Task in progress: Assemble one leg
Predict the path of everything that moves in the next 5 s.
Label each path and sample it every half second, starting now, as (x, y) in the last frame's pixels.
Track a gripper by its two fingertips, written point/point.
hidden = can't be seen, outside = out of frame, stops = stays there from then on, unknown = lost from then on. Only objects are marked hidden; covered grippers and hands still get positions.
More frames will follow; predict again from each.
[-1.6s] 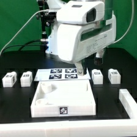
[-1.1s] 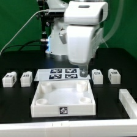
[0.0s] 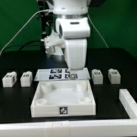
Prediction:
white square tabletop: (64, 98) (65, 100) (66, 102) (72, 104) (82, 105) (91, 107) (95, 107) stops
gripper: (71, 78)/(67, 69) (64, 94)/(62, 83) (63, 91)/(63, 87) (63, 89)/(63, 88) (64, 89)/(64, 88) (90, 91)/(90, 90) (90, 93)/(90, 92) (91, 98)/(89, 88) (91, 99)/(88, 87) (89, 93)/(88, 81) (102, 77)/(111, 69)

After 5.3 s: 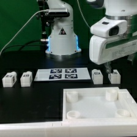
white table leg with tags: (115, 76) (115, 76) (115, 76) (115, 76) (115, 76) (115, 76) (117, 76) (117, 76) (116, 71) (115, 59) (114, 51)
gripper: (112, 72)/(127, 66) (112, 73)/(132, 69) (109, 71)/(128, 69) (112, 69)/(132, 66) (111, 72)/(130, 69) (109, 77)/(127, 74) (112, 76)/(123, 75) (114, 76)/(122, 75) (113, 73)/(121, 72) (110, 55)/(119, 53) (108, 51)/(118, 49)

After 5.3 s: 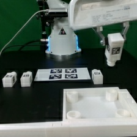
white table leg with tags: (114, 49) (122, 52) (124, 58) (125, 84) (124, 93) (123, 95) (123, 98) (123, 100) stops
gripper: (107, 46)/(118, 44) (114, 45)/(126, 43) (116, 52)/(129, 49) (117, 77)/(130, 74) (115, 86)/(127, 83) (116, 88)/(129, 85) (115, 91)/(128, 89) (116, 93)/(129, 91) (107, 95)/(134, 91) (107, 95)/(135, 91) (109, 81)/outside

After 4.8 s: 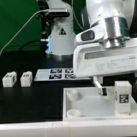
gripper: (107, 94)/(135, 91) (110, 73)/outside (107, 78)/(135, 73) (106, 80)/(135, 75) (106, 94)/(135, 92) (113, 94)/(130, 93) (117, 93)/(130, 94) (124, 93)/(130, 98) (119, 90)/(136, 99) (112, 90)/outside (111, 93)/outside

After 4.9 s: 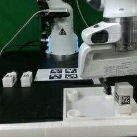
gripper: (111, 93)/outside (118, 92)/(131, 92) (121, 92)/(132, 96) (124, 92)/(129, 98) (115, 91)/outside (111, 95)/outside (118, 94)/(136, 94) (118, 94)/(128, 98) (125, 94)/(125, 100) (124, 93)/(134, 104) (116, 96)/outside

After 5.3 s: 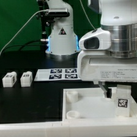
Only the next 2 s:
gripper: (112, 97)/outside (119, 97)/(133, 99) (122, 95)/(128, 101) (125, 95)/(124, 102) (124, 93)/(123, 104)

